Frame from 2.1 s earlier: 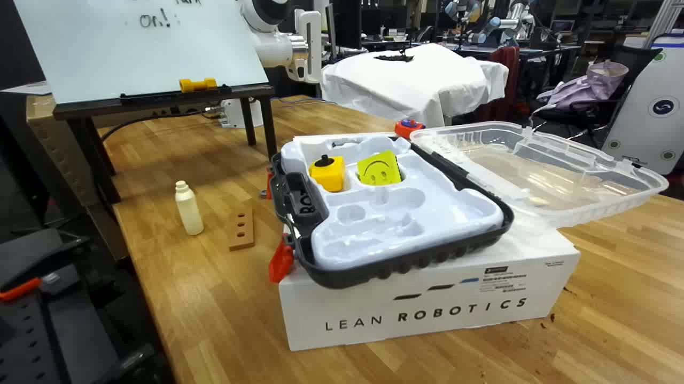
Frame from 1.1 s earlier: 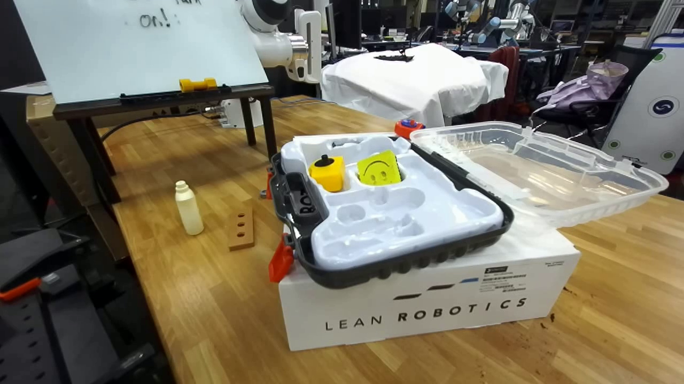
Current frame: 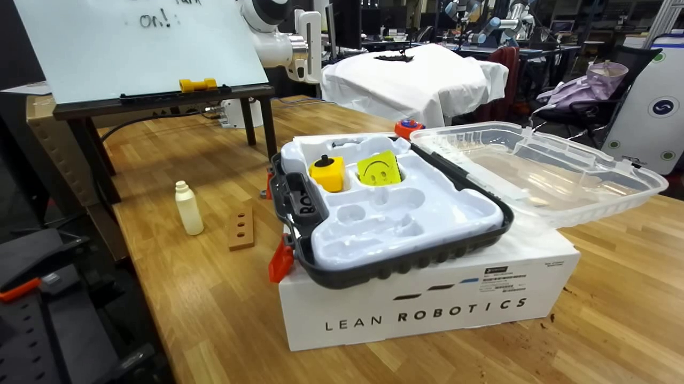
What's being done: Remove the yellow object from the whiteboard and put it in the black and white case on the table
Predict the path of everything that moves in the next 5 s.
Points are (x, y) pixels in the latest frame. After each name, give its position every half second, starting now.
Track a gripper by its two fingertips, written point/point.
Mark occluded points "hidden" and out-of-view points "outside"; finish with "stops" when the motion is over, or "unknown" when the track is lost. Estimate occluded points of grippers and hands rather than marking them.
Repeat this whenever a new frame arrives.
gripper: outside outside outside outside outside outside outside/(198, 2) (223, 4)/(192, 6) (212, 33)/(186, 30) (201, 28)/(177, 24) (202, 27)/(179, 24)

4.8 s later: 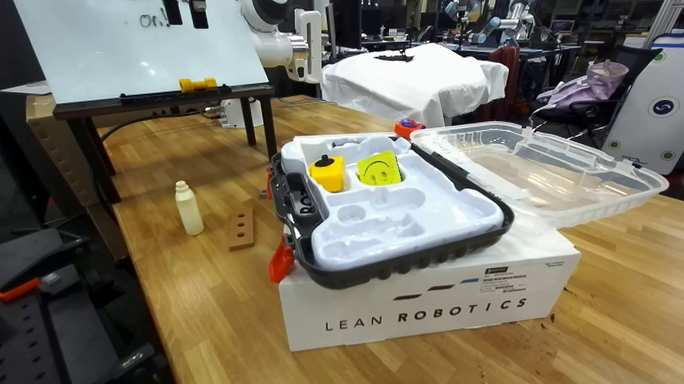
gripper: (201, 28)/(177, 24) (199, 24)/(178, 21) (201, 40)/(181, 35) (203, 55)/(181, 48) (194, 57)/(173, 48) (194, 57)/(173, 48) (196, 72)/(176, 62) (198, 82)/(178, 72) (205, 88)/(186, 78) stops

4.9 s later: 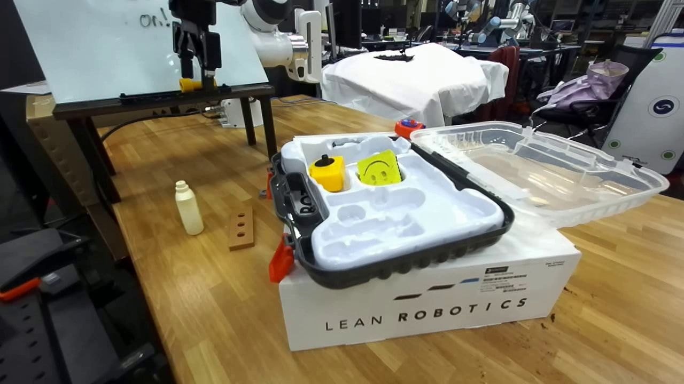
yellow plastic toy socket: (198, 84) (198, 84) (197, 82) (196, 79) (212, 59) (233, 44) (228, 39) (217, 37) (216, 37) (253, 41) (296, 45)
gripper: (207, 89)/(189, 79) (200, 89)/(190, 83) (198, 90)/(194, 88) (199, 85)/(195, 83) (213, 65)/(209, 63) (237, 50)/(235, 47) (233, 46)/(234, 43) (218, 46)/(220, 42) (218, 46)/(220, 43) (238, 50)/(241, 45) (309, 57)/(315, 52)

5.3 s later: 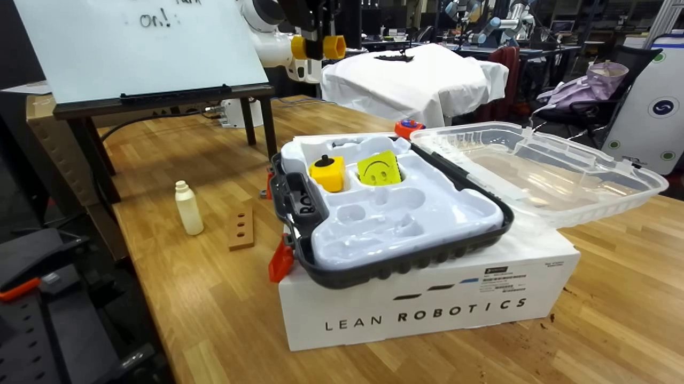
yellow plastic toy socket: (318, 47) (320, 50) (345, 65) (386, 78) (385, 80) (408, 93) (427, 117) (429, 141) (427, 150) (425, 158) (422, 166)
gripper: (315, 58)/(321, 53) (315, 58)/(321, 53) (343, 77)/(351, 72) (379, 91)/(388, 86) (377, 91)/(387, 86) (400, 98)/(409, 93) (429, 133)/(439, 128) (422, 153)/(432, 149) (415, 165)/(426, 162) (408, 174)/(419, 171) (413, 175)/(424, 172)

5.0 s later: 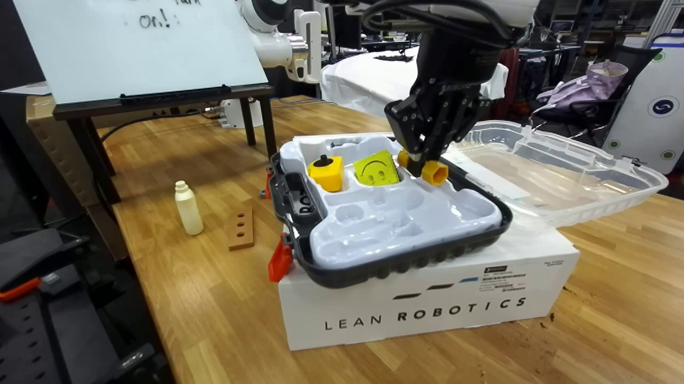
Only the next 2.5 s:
gripper: (413, 175)/(424, 172) (405, 177)/(437, 169) (396, 174)/(442, 163) (364, 151)/(423, 134) (282, 129)/(358, 101) (288, 136)/(361, 110)

